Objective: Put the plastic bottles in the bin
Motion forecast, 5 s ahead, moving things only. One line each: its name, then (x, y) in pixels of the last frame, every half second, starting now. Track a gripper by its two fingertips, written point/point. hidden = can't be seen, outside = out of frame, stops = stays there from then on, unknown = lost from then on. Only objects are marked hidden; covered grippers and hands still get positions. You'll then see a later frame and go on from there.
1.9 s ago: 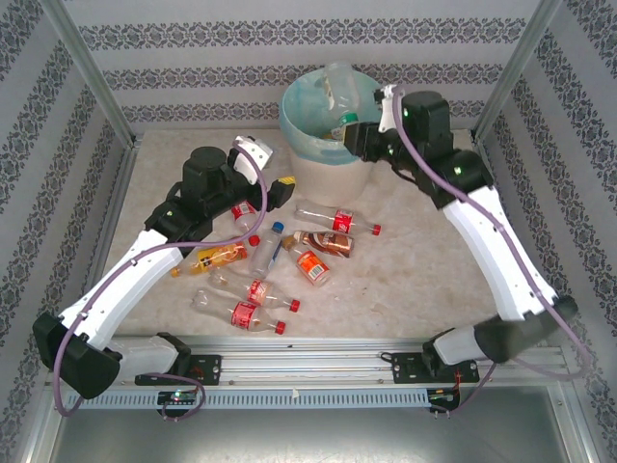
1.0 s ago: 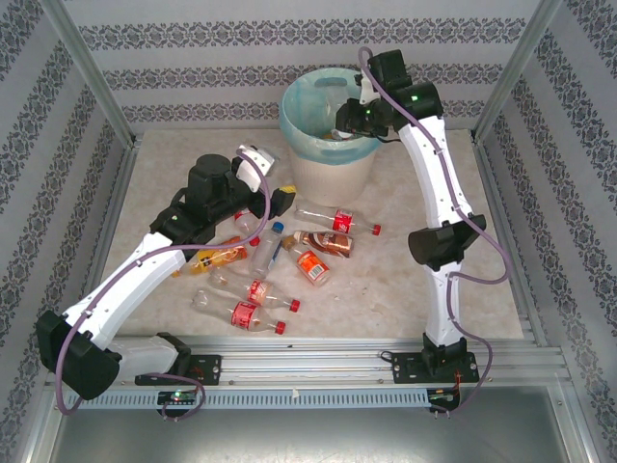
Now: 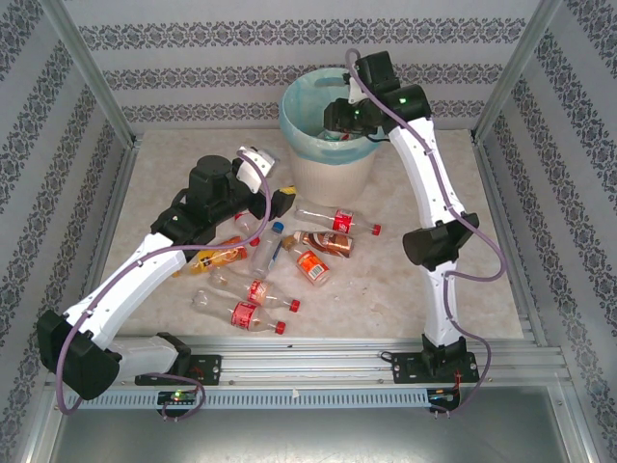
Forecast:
robot's left gripper: (267, 166)/(293, 189) (267, 168)/(293, 191) (266, 168)/(293, 191) (262, 166)/(289, 188) (258, 160)/(287, 181) (250, 192)/(279, 207) (240, 222)/(268, 233) (231, 221)/(261, 231) stops
robot's right gripper: (329, 123)/(343, 125) (319, 129)/(334, 129) (310, 123)/(335, 124) (306, 88)/(333, 86) (297, 170)/(319, 159) (312, 222)/(334, 214) (286, 237)/(301, 230) (283, 243)/(295, 237) (282, 248)/(296, 241) stops

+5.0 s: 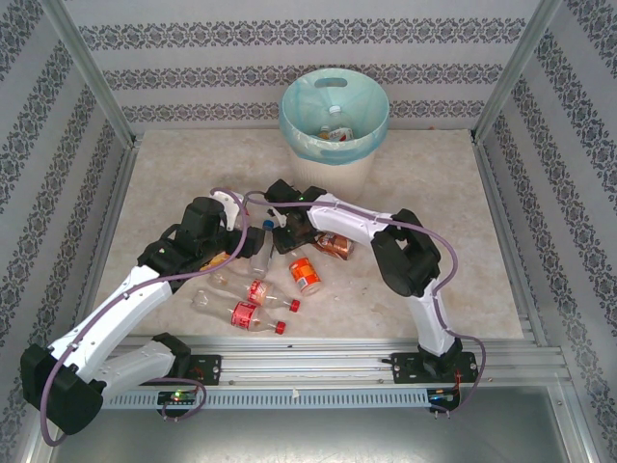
bottle with orange label: (302, 268) (305, 256) (309, 217) (331, 143) (350, 111) (347, 117) (338, 118) (325, 130) (320, 136) stops
robot's left gripper: (229, 220)/(259, 231) (228, 215)/(259, 226) (239, 179)/(271, 192) (275, 142)/(303, 156) (296, 143)/(320, 155) (296, 147)/(319, 159) (296, 148)/(319, 159) (295, 149)/(318, 160) (285, 147)/(310, 158) (268, 168)/(294, 183) (276, 217)/(294, 239)
robot's right gripper: (284, 248)/(294, 243) (288, 231)/(298, 227) (293, 182)/(305, 176) (336, 77)/(352, 74) (349, 69)/(362, 68) (344, 82)/(357, 79) (341, 86)/(359, 82) (337, 85)/(353, 82) (326, 95)/(342, 91) (317, 128)/(336, 118) (318, 216)/(334, 203)

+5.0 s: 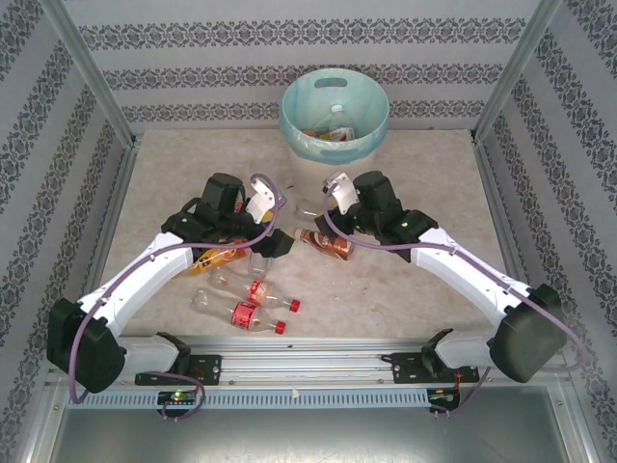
brown coffee bottle: (326, 243) (325, 243) (325, 243) (323, 242) (321, 240) (323, 218) (334, 164) (345, 111) (346, 90) (335, 116) (328, 132)
robot's left gripper: (277, 217)/(294, 240) (281, 219)/(298, 242) (280, 219)/(298, 242) (281, 219)/(298, 243) (280, 218)/(298, 242) (274, 208)/(293, 234) (266, 145)/(293, 175) (291, 129)/(318, 148) (291, 128)/(319, 146) (288, 132)/(316, 150) (286, 133)/(314, 150)
robot's right gripper: (318, 217)/(334, 204) (317, 241)/(334, 226) (327, 251)/(345, 236) (332, 262)/(348, 248) (330, 261)/(342, 250) (323, 256)/(335, 244) (326, 182)/(343, 169) (357, 113)/(375, 111) (341, 112)/(363, 110) (337, 113)/(361, 110) (332, 115)/(355, 111)

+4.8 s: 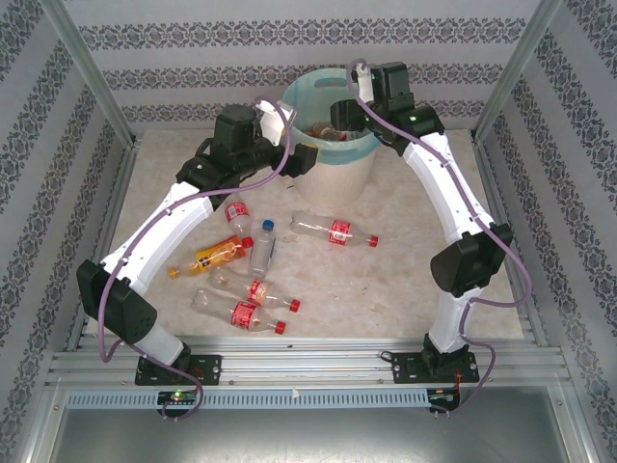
robot's left gripper: (287, 132)/(315, 149) (283, 161)/(307, 181) (313, 209)/(329, 235) (333, 238)/(346, 263) stops
robot's right gripper: (336, 113)/(360, 110) (346, 146)/(371, 140) (386, 224)/(406, 231) (380, 231)/(392, 243) (373, 234)/(382, 247) (370, 231)/(377, 243) (367, 227)/(372, 239) (365, 227)/(370, 239) stops

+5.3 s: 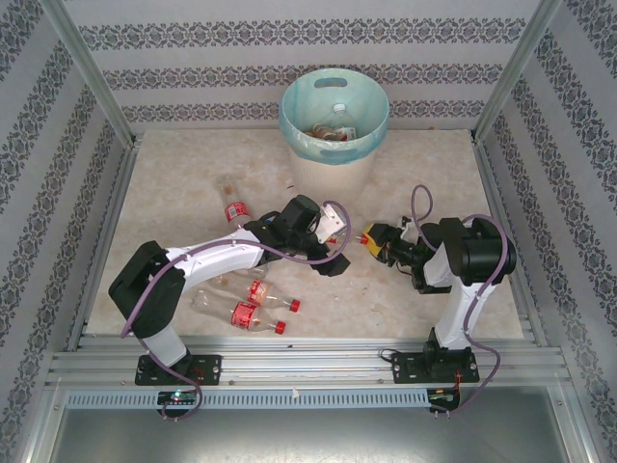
clear cola bottle with red label: (325, 231) (324, 233) (322, 233) (322, 233) (323, 233) (320, 229) (305, 192) (312, 126) (324, 127) (336, 128) (344, 127)
robot's left gripper: (331, 239)/(347, 262) (331, 239)/(347, 262) (331, 239)/(347, 262) (330, 238)/(347, 261) (328, 227)/(345, 252) (310, 192)/(333, 223) (279, 160)/(308, 191) (255, 144)/(290, 175) (266, 150)/(297, 182) (270, 159)/(299, 189) (271, 159)/(301, 189)
robot's right gripper: (363, 230)/(364, 240) (362, 236)/(363, 245) (360, 241)/(361, 248) (360, 242)/(361, 248) (366, 235)/(367, 240) (364, 236)/(367, 240) (353, 194)/(358, 196) (371, 122)/(378, 124) (389, 97)/(399, 97) (380, 116)/(389, 114) (360, 111)/(374, 109)

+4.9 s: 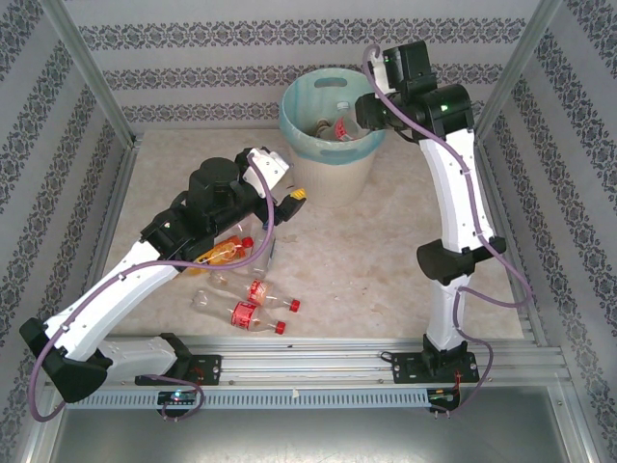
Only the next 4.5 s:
clear cola bottle with red label: (345, 127) (337, 124) (332, 123) (343, 118) (351, 116) (348, 120) (348, 120) (354, 121) (360, 122) (361, 124)
robot's right gripper: (363, 112)/(378, 110) (344, 96)/(357, 93) (334, 90)/(347, 87) (336, 86)/(346, 84) (352, 83)/(362, 81) (348, 91)/(357, 88) (350, 88)/(359, 85) (363, 82)/(373, 79) (355, 92)/(364, 90) (356, 94)/(365, 92)

